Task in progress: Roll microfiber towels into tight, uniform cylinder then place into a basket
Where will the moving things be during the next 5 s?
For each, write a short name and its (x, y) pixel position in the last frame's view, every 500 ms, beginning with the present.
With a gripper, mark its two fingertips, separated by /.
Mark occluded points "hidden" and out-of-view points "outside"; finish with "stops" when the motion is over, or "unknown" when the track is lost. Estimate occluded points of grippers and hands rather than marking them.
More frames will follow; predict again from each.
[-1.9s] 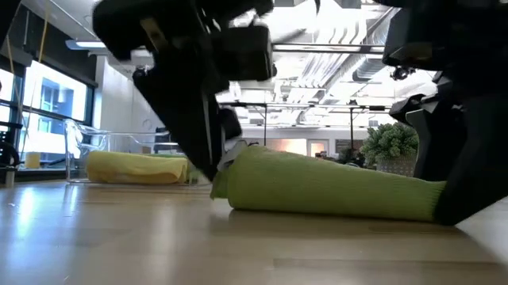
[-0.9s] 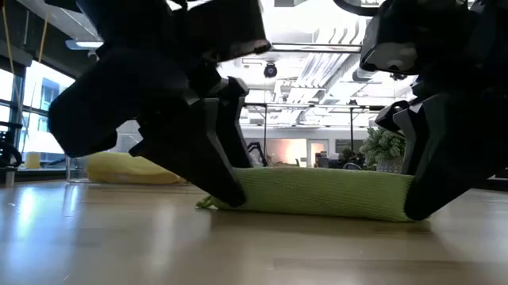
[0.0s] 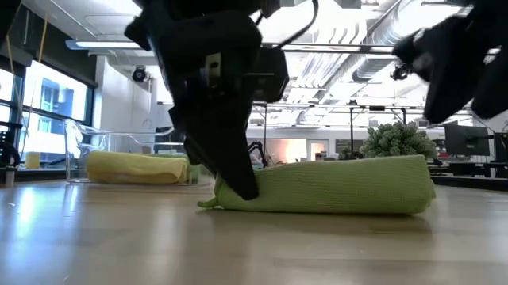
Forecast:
green microfiber towel: (323, 186) (319, 189) (314, 187) (308, 184) (283, 184) (259, 184) (257, 185) (262, 186) (262, 185) stops
left gripper: (252, 197)/(232, 187) (253, 196)/(232, 185) (200, 173)/(196, 167) (147, 151)/(161, 149) (167, 156)/(184, 151) (187, 160)/(207, 152) (203, 177)/(212, 167) (218, 193)/(212, 182) (225, 188)/(209, 180) (228, 186)/(211, 179) (217, 171)/(214, 162)
right gripper: (481, 116)/(432, 121) (421, 197)/(395, 174) (414, 204)/(392, 184) (406, 211)/(389, 194) (372, 204)/(364, 189) (338, 196)/(338, 183) (344, 180)/(343, 172) (361, 159)/(350, 155) (355, 161)/(335, 148) (337, 192)/(324, 169) (330, 201)/(326, 187)

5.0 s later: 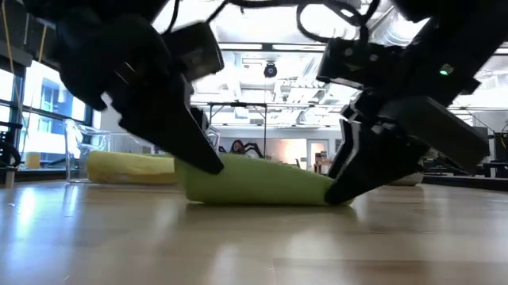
green microfiber towel: (260, 181) (259, 183) (257, 184) (255, 185) (251, 183) (230, 127) (190, 89) (166, 100) (162, 121) (158, 136) (155, 147)
left gripper: (217, 171)/(214, 162) (229, 180)/(224, 170) (240, 189)/(233, 178) (251, 198)/(242, 185) (248, 195)/(237, 183) (229, 129)/(218, 120) (189, 88)/(181, 82) (166, 99)/(160, 93) (161, 119)/(158, 113) (156, 133)/(156, 127) (151, 144)/(154, 138)
right gripper: (330, 201)/(326, 187) (332, 195)/(328, 182) (333, 188)/(329, 176) (334, 182)/(330, 171) (388, 129)/(382, 123) (409, 94)/(398, 93) (418, 107)/(411, 106) (431, 115)/(414, 106) (432, 114)/(413, 103) (424, 121)/(414, 114) (418, 127)/(414, 123)

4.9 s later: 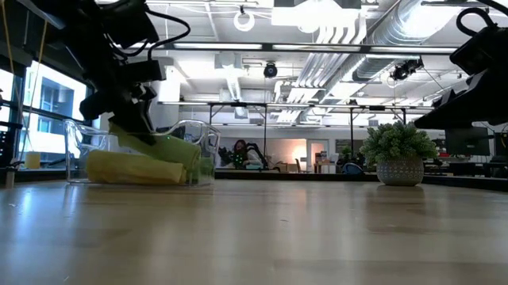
left gripper: (152, 144)/(155, 138) (150, 145)/(153, 138) (150, 144)/(152, 136) (160, 119)/(165, 113) (188, 44)/(191, 37) (197, 11)/(198, 8) outside outside outside outside outside
right gripper: (418, 127)/(414, 123) (418, 128)/(415, 123) (418, 128)/(415, 123) (418, 128)/(415, 123) (418, 128)/(415, 123) (418, 127)/(415, 123) (418, 113)/(418, 106) (413, 71)/(423, 55) (398, 73)/(402, 60) (394, 91)/(389, 82) (402, 97)/(392, 89)

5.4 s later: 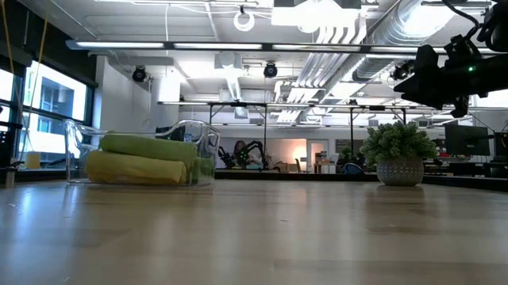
left gripper: outside outside (122, 15)/(124, 1) (132, 41)/(131, 25) (139, 61)/(137, 45) (143, 70)/(140, 58) (145, 77)/(144, 70) stops

